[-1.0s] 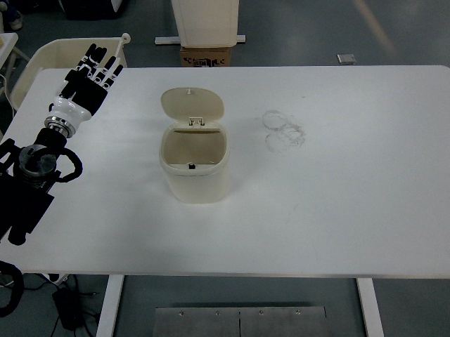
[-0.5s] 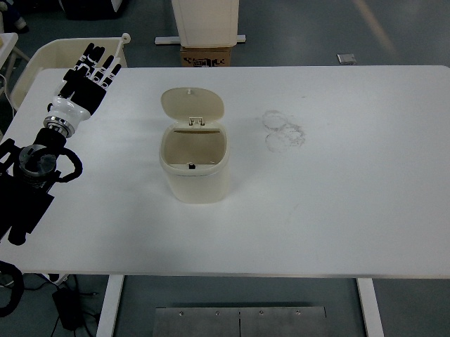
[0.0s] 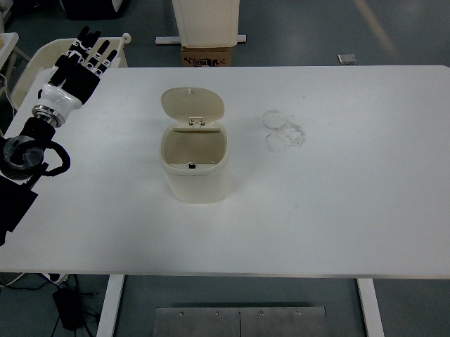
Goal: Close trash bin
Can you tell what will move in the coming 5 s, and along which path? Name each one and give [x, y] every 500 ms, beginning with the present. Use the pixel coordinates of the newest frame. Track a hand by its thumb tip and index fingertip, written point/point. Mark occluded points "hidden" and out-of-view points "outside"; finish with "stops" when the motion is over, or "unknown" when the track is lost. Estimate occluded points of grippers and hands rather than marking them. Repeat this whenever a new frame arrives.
cream trash bin lid: [193, 105] [193, 105] [193, 105] [193, 105] [193, 105] [193, 107] [193, 112] [193, 122] [193, 135] [194, 140] [194, 144]
black and white robot hand: [86, 27]/[98, 32] [75, 7]/[89, 11] [90, 2]/[111, 0] [153, 25]/[157, 3] [169, 86]/[196, 33] [169, 130]/[211, 75] [176, 145]/[225, 91] [176, 162]/[227, 111] [174, 185]/[226, 136] [174, 194]/[225, 145] [174, 201]/[224, 153]

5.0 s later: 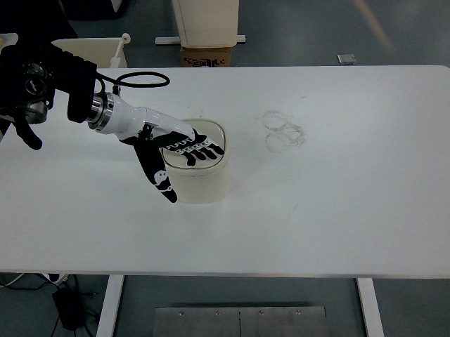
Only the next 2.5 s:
black and white robot hand: [174, 201]/[224, 153] [175, 193]/[224, 144] [179, 86]/[209, 30] outside [77, 0]/[92, 0] [91, 37]/[101, 38]

